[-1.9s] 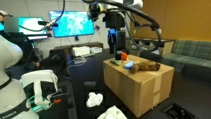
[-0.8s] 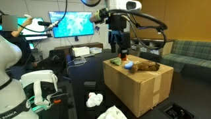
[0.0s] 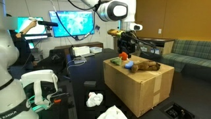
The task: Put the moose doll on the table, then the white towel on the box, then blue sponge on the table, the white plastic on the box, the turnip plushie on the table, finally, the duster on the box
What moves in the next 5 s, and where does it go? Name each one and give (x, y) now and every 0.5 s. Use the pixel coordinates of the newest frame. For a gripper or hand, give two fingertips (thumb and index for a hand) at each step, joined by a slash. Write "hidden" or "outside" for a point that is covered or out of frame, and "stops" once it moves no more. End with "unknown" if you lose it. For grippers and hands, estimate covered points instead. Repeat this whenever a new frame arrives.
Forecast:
brown moose doll: (146, 66) (146, 66) (147, 67) (150, 67) (153, 68) (157, 69) (162, 73) (158, 101) hidden hidden hidden
blue sponge: (130, 65) (130, 65) (131, 65) (131, 66) (132, 66) (134, 66) (134, 66) hidden hidden hidden hidden
human hand on the left: (35, 21)/(37, 21) (37, 25)/(40, 26) (37, 26)/(39, 27) (35, 27)/(38, 27) (34, 27)/(36, 27) outside outside outside outside outside outside
gripper: (129, 58)/(121, 54) (134, 61)/(126, 57) (139, 67)/(130, 63) (146, 69)/(136, 65) (148, 73)/(142, 71) (147, 72)/(146, 72) (150, 70)/(148, 69) (142, 93)/(141, 92) outside outside outside

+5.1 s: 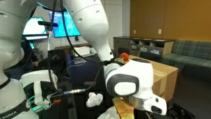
white towel: (112, 115) (112, 115) (112, 115) (113, 115) (113, 116) (114, 115) (120, 106) (125, 96) (138, 76) (147, 60) (152, 60)
human hand on the left: outside outside outside outside outside outside outside (18, 17)/(20, 18) (24, 16)/(27, 17) (35, 20)/(38, 20) (39, 24)/(42, 25)
gripper: outside outside/(114, 116) outside/(101, 109) outside/(104, 114) outside outside outside/(106, 118) (119, 101)/(118, 99) (138, 70)/(137, 69) (147, 56)/(146, 55) (150, 55)/(148, 54)

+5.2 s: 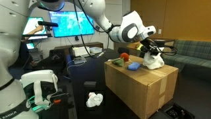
white towel: (154, 60) (162, 63) (165, 64) stops
human hand on the left: (41, 25)/(43, 26) outside outside outside outside outside outside (24, 29)/(26, 30) (26, 28)/(29, 30) (29, 29)/(31, 31) (32, 30)/(34, 31)
gripper: (152, 57)/(151, 56) (163, 64)/(162, 63) (165, 64)/(159, 63) (162, 59)/(150, 56) (159, 65)/(146, 61) (152, 75)/(138, 71) (147, 72)/(134, 69) (143, 66)/(131, 63) (138, 66)/(126, 64) (136, 69)/(125, 66) (136, 69)/(125, 66)

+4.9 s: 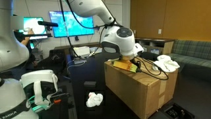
blue sponge: hidden hidden hidden (134, 67) (135, 67) (128, 68) (114, 80) (112, 94) (112, 104) (109, 113) (108, 114)
human hand on the left: (31, 29)/(33, 31) (33, 31)/(35, 32) (33, 30)/(36, 31) (29, 26)/(32, 27) (22, 20)/(25, 21) (16, 22)/(19, 23) (18, 35)/(21, 35) (23, 40)/(26, 41) (22, 40)/(24, 41) (22, 40)/(25, 41) (24, 40)/(27, 41)
gripper: (136, 69)/(125, 66) (136, 69)/(125, 66) (138, 69)/(127, 67) (138, 69)/(131, 68) (136, 69)/(131, 68) (128, 69)/(125, 68) (114, 81)/(112, 79) (111, 96)/(109, 94) (114, 102)/(109, 98) (115, 101)/(106, 94) (103, 99)/(96, 91)

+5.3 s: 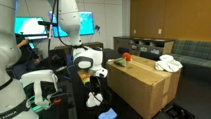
crumpled white plastic: (95, 99) (95, 99) (95, 99) (95, 100) (96, 100) (98, 101) (98, 101) (98, 99) (105, 91) (120, 76) (134, 63)
human hand on the left: (26, 40)/(28, 41) (27, 41)/(30, 42) (29, 42)/(32, 43) (31, 45)/(34, 46) (32, 47)/(35, 48) (32, 48)/(34, 49) (30, 43)/(32, 44) (29, 40)/(31, 41) (20, 24)/(23, 26) (24, 21)/(26, 22) (33, 22)/(35, 23)
gripper: (95, 95)/(91, 87) (94, 92)/(90, 85) (91, 95)/(87, 88) (90, 95)/(86, 89) (94, 99)/(90, 93) (99, 103)/(94, 97) (98, 103)/(96, 100) (95, 100)/(95, 100) (101, 92)/(101, 92) (117, 77)/(117, 77) (132, 63)/(132, 63)

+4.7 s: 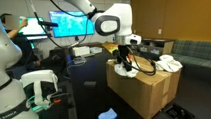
crumpled white plastic: (126, 70) (137, 60) (140, 64) (139, 66) stops
human hand on the left: (25, 20)/(28, 21) (36, 24)/(38, 25) (37, 26)/(40, 27) (37, 26)/(40, 27) (38, 24)/(40, 25) (38, 22)/(41, 23) (40, 24)/(43, 24) (43, 25)/(45, 26) (44, 27)/(46, 27) (45, 28)/(47, 29) (46, 30)/(48, 31)
gripper: (124, 71)/(124, 71) (134, 62)/(134, 62) (137, 66)/(137, 66) (135, 68)/(135, 68) (137, 66)/(132, 64) (138, 61)/(130, 57) (133, 56)/(125, 52) (129, 52)/(121, 49) (128, 53)/(120, 50) (128, 56)/(120, 53) (128, 57)/(120, 55)

